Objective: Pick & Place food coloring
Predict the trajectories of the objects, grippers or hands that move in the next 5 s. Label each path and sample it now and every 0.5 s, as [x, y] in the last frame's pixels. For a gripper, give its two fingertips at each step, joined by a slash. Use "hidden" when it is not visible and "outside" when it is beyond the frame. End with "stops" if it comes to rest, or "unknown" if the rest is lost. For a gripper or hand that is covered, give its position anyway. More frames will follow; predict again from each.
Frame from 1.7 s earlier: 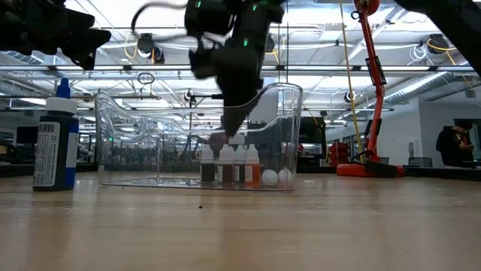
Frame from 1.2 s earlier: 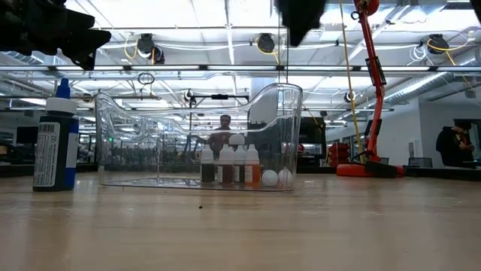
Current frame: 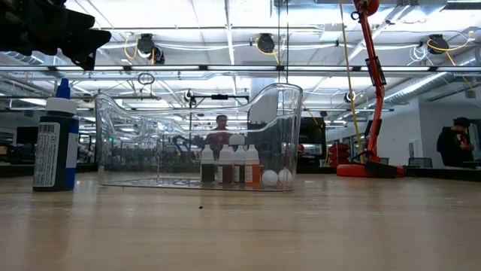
robot's right gripper: outside outside outside outside outside outside outside outside outside [247, 92]/[247, 95] [262, 125]/[261, 126]

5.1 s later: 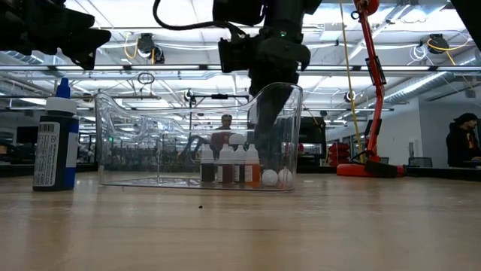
robot's right gripper: [265, 129]/[264, 130] [261, 127]/[260, 128] [272, 128]/[266, 128] [255, 126]/[249, 124] [222, 114]/[217, 111] [240, 137]/[234, 135] [249, 140]/[243, 137] [262, 141]/[255, 139] [262, 140]/[258, 139] [271, 142]/[266, 140] [255, 114]/[252, 113]

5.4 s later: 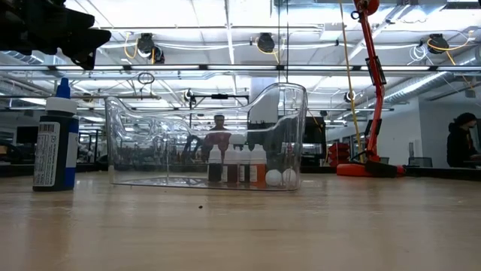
robot's right gripper: outside [106, 11]/[109, 13] [178, 95]/[178, 96] [217, 142]/[216, 142] [226, 151]/[224, 151] [226, 150]/[224, 149] [248, 59]/[250, 66] outside outside outside outside

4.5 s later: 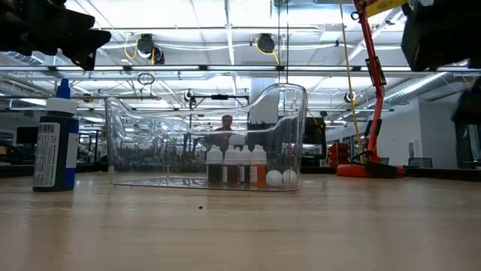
robot's left gripper: [112, 34]/[96, 20] [112, 34]/[96, 20] [112, 34]/[96, 20] [112, 34]/[96, 20] [112, 34]/[96, 20] [112, 34]/[96, 20] [112, 34]/[96, 20] [112, 34]/[96, 20] [112, 21]/[96, 5] outside [142, 5]/outside

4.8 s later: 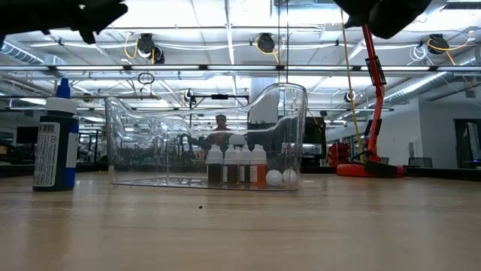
robot's left gripper: [128, 5]/outside outside outside outside outside outside outside outside [209, 23]/[209, 21] [213, 33]/[213, 31] [213, 33]/[213, 31]
robot's right gripper: outside outside outside outside outside outside outside outside [226, 12]/[226, 15] [223, 34]/[225, 34] [217, 24]/[218, 24]

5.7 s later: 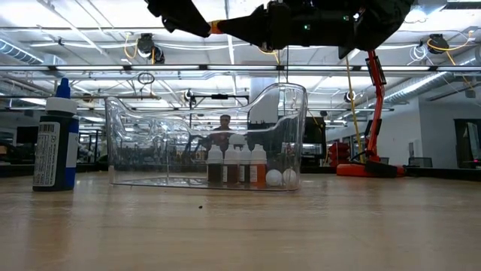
yellow-orange food coloring bottle: [212, 27] [223, 35] [239, 0] hidden hidden hidden hidden hidden hidden hidden [184, 153]
robot's left gripper: [213, 34]/[213, 32] [211, 22]/[211, 14] outside outside outside outside outside outside [203, 16]/[203, 14] [188, 100]/[188, 99] [181, 149]/[181, 148]
robot's right gripper: [217, 21]/[218, 21] [224, 29]/[225, 30] outside outside outside outside outside outside outside outside outside/[250, 0]

